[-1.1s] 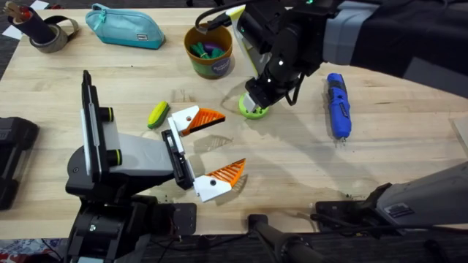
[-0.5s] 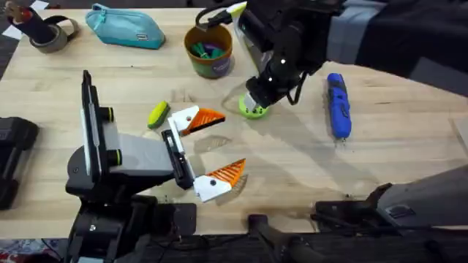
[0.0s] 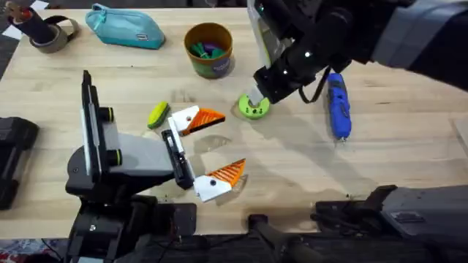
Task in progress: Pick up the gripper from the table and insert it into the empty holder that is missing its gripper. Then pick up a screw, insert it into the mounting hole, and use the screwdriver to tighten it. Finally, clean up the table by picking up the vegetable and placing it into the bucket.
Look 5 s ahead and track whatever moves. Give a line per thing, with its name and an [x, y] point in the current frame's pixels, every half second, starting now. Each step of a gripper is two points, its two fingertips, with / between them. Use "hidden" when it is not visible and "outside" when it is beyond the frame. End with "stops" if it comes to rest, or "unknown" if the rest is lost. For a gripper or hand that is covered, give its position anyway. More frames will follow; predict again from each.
robot's right gripper: [258, 97]/[268, 91] [252, 107]/[261, 101] [252, 112]/[261, 106] [255, 119]/[263, 113] [254, 116]/[262, 110] [252, 117]/[261, 111] [250, 115]/[258, 109] [250, 115]/[258, 109] [253, 112]/[255, 111] [254, 111]/[254, 111] [254, 102]/[254, 102]

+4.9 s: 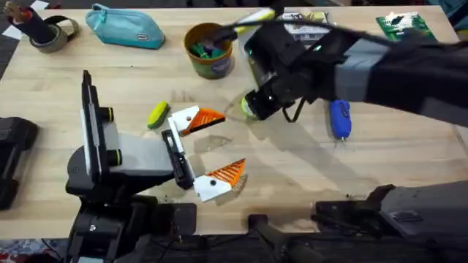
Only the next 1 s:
robot's right gripper: [254, 107]/[254, 107] [262, 86]/[262, 86] [256, 56]/[256, 56]

